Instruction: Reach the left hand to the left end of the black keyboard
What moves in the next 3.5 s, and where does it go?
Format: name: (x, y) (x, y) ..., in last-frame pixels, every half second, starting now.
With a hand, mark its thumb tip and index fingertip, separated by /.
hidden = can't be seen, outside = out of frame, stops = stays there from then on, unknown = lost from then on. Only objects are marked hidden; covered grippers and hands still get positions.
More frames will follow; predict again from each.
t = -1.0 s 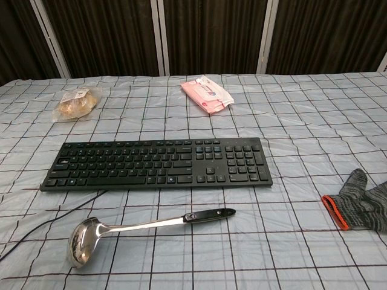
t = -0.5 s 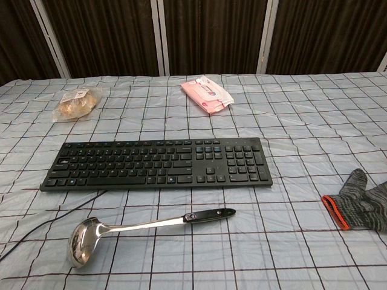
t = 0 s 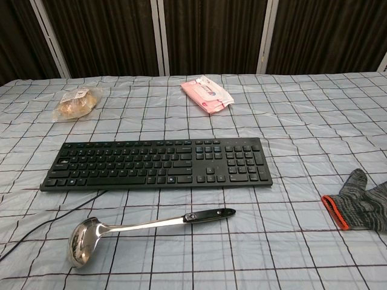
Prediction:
left robot hand: outside (0, 108)/(8, 91) (12, 159)/(64, 132) (36, 180)/(93, 148) (41, 180)/(92, 148) (53, 183)/(99, 150) (58, 185)/(102, 152) (60, 185)/(104, 153)

